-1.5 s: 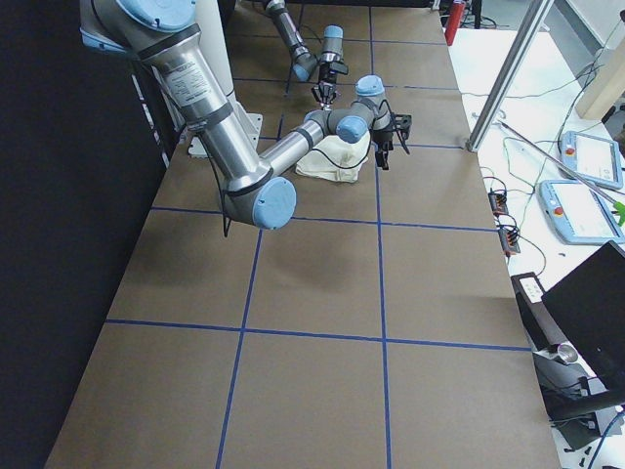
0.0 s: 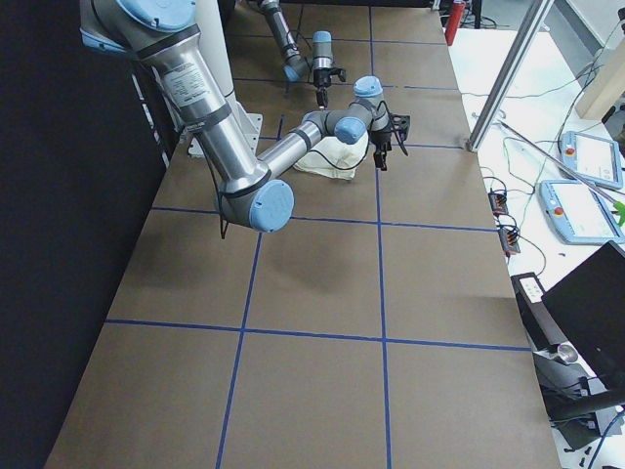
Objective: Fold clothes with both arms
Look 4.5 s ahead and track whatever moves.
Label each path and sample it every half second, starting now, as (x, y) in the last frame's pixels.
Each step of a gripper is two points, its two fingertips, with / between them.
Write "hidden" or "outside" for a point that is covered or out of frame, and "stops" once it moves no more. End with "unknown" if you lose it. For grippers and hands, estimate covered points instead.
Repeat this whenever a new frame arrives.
robot's left gripper: (323, 118)/(323, 118) (322, 117)/(321, 116) (336, 106)/(331, 102) (365, 80)/(357, 79) (391, 41)/(381, 46) (400, 2)/(390, 11) outside outside stops
robot's right gripper: (388, 151)/(384, 170) (388, 151)/(384, 170) (389, 154)/(385, 173) (399, 172)/(399, 192) (398, 220)/(403, 244) (373, 274)/(377, 305) (347, 306)/(344, 341) (342, 310)/(337, 345) stops

